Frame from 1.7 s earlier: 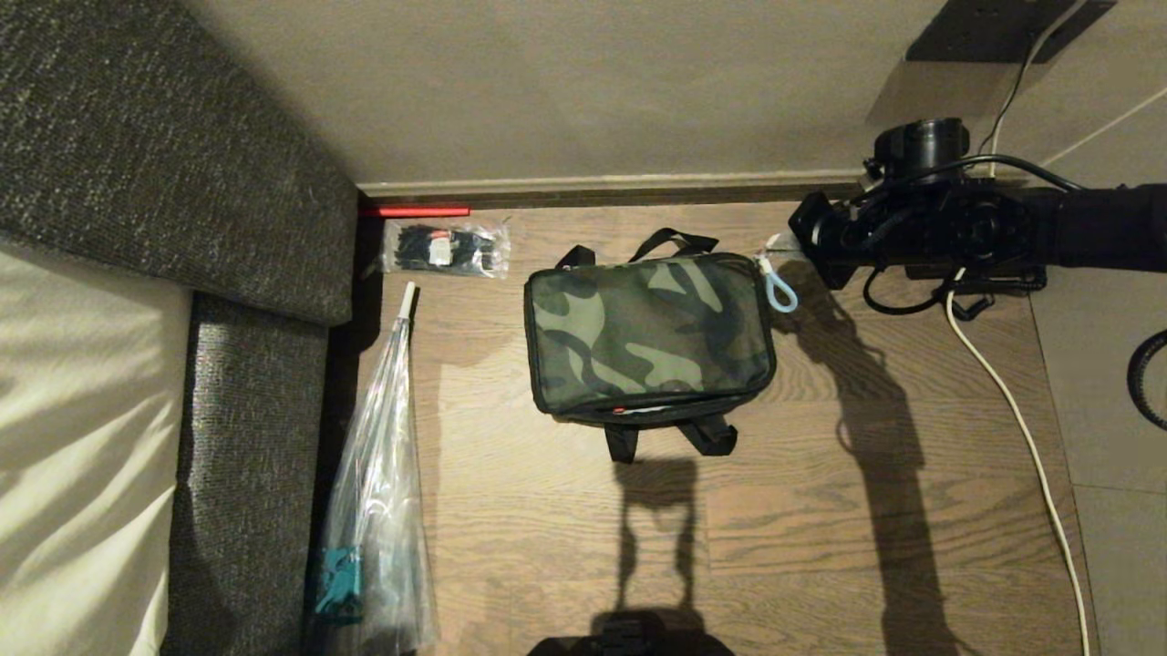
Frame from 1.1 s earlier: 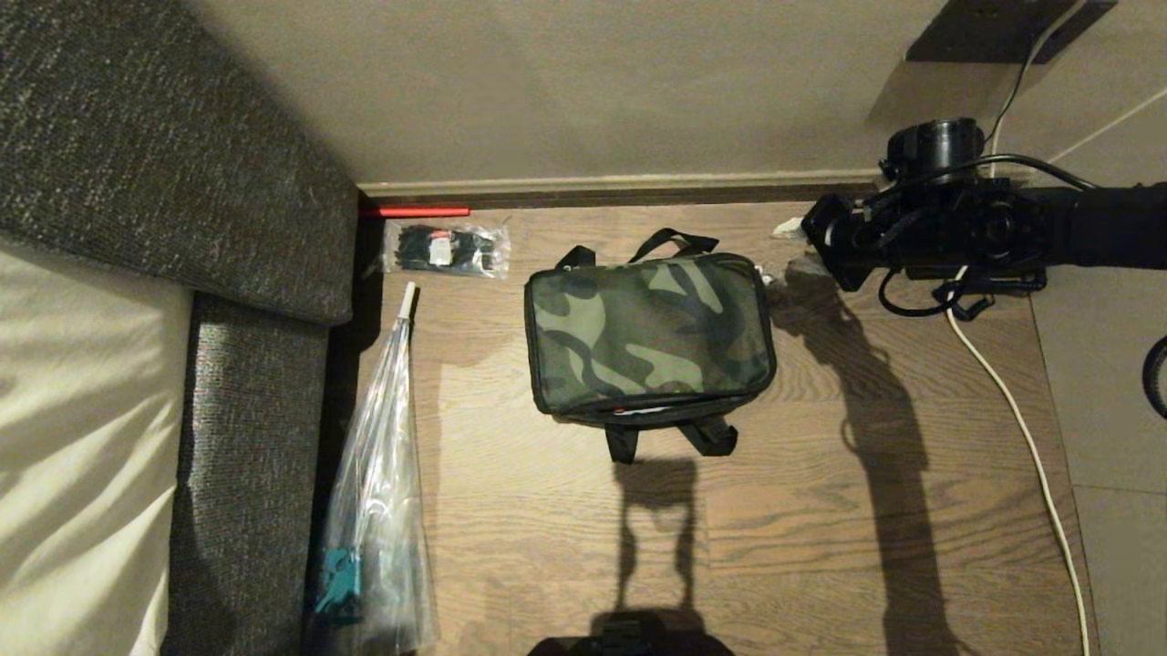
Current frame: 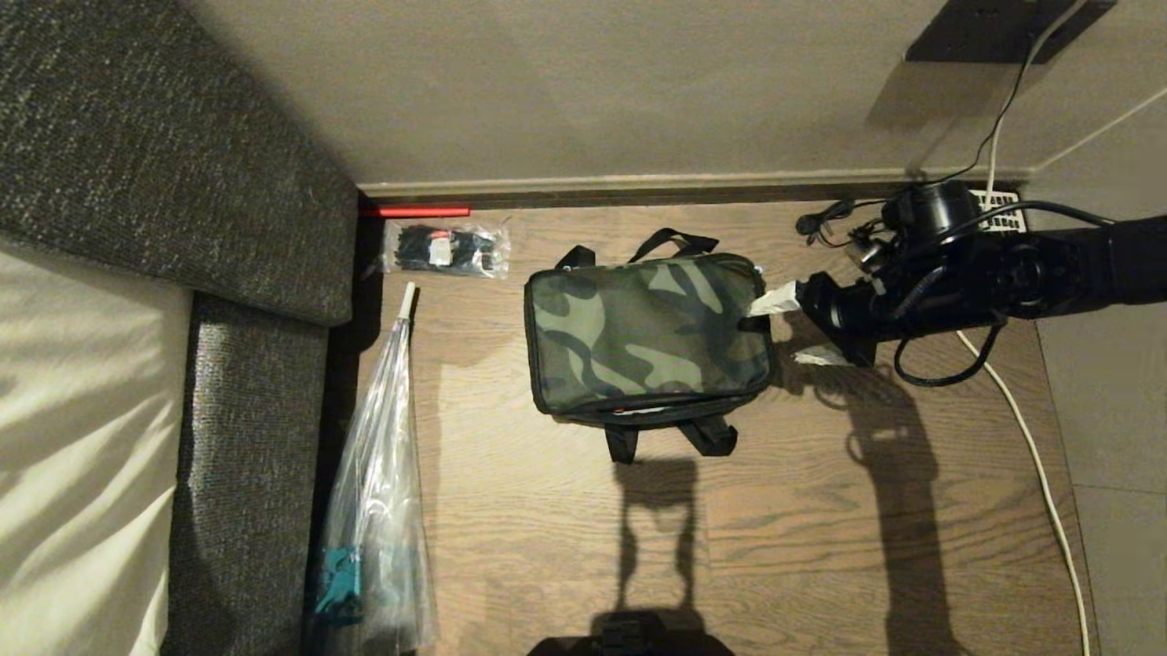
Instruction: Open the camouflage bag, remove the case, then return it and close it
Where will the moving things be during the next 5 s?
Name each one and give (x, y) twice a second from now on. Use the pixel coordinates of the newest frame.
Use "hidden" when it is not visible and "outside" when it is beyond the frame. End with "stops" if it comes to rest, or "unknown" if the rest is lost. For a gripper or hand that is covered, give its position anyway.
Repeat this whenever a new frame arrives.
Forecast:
robot's right gripper: (788, 332) (759, 333) (745, 338) (743, 310) (745, 303) (748, 284) (761, 234) (765, 206) (770, 178) (777, 164) (770, 249)

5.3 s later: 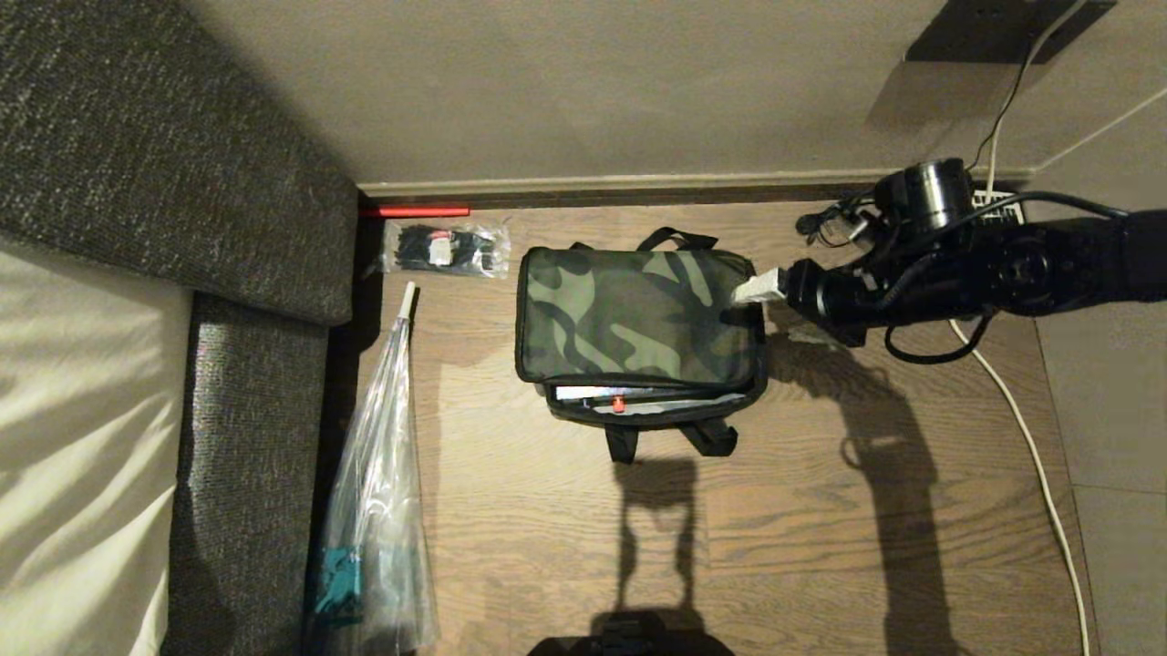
camouflage bag: (644, 337) (641, 336) (640, 335) (639, 334) (638, 333) (637, 332) (639, 332) (642, 329) (645, 318) (645, 278) (645, 285)
robot's right gripper: (776, 314) (740, 349) (726, 371) (710, 342) (706, 335) (709, 328) (715, 296) (720, 262) (727, 214) (754, 154) (758, 184)

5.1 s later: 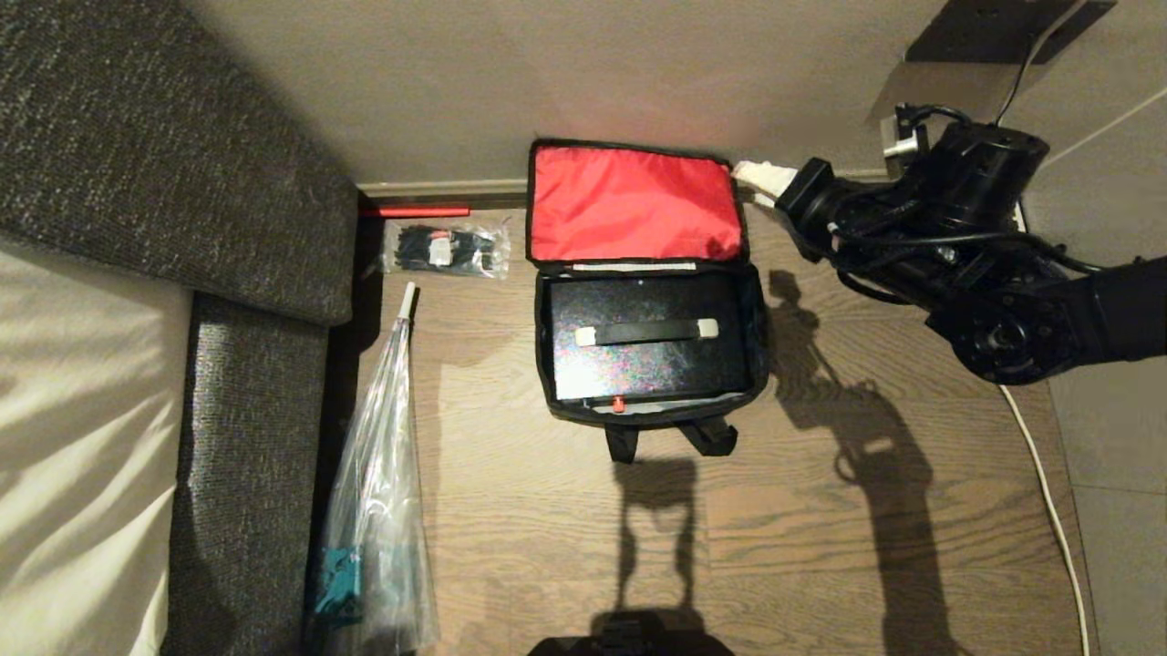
robot's right gripper: (758, 193) (800, 284) (1019, 440) outside outside stops

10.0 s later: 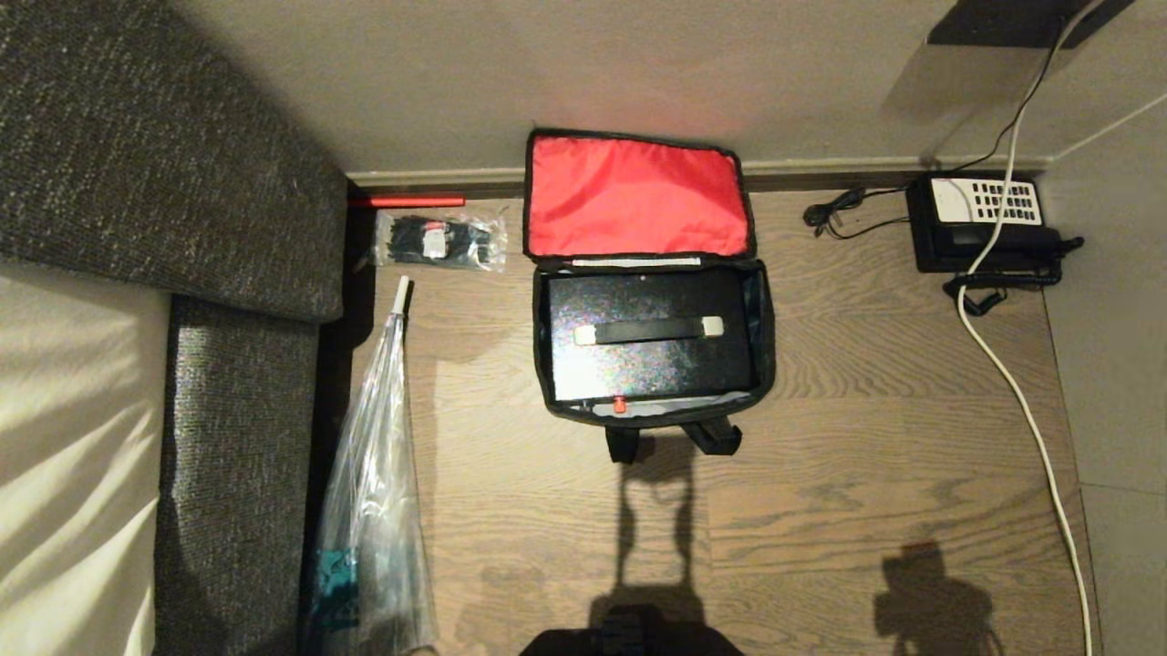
robot's right gripper: outside (1136, 542) (845, 364) (719, 369) (688, 365) (693, 362) (694, 328) (685, 338) (671, 340) (662, 330) (678, 314)

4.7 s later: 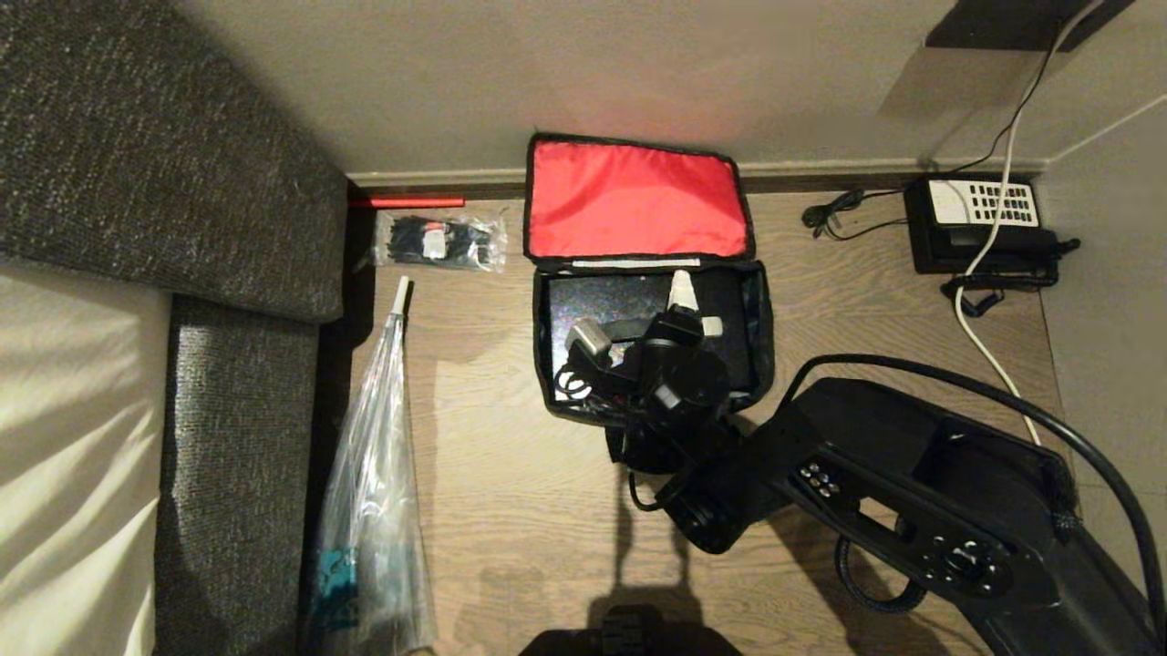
camouflage bag: (649, 284) (653, 282) (655, 281) (657, 279) (663, 278) (668, 279) (671, 279) (674, 279) (678, 280) (689, 278) (687, 277)
black case with handle: (649, 335) (651, 327) (653, 323) (656, 320) (663, 318) (668, 319) (671, 319) (674, 318) (678, 316) (691, 302) (689, 295)
robot's right gripper: (666, 326) (681, 315) (683, 324) (688, 318) (690, 329) (688, 336) (683, 331) (678, 306) (683, 289) (696, 269) (705, 253)

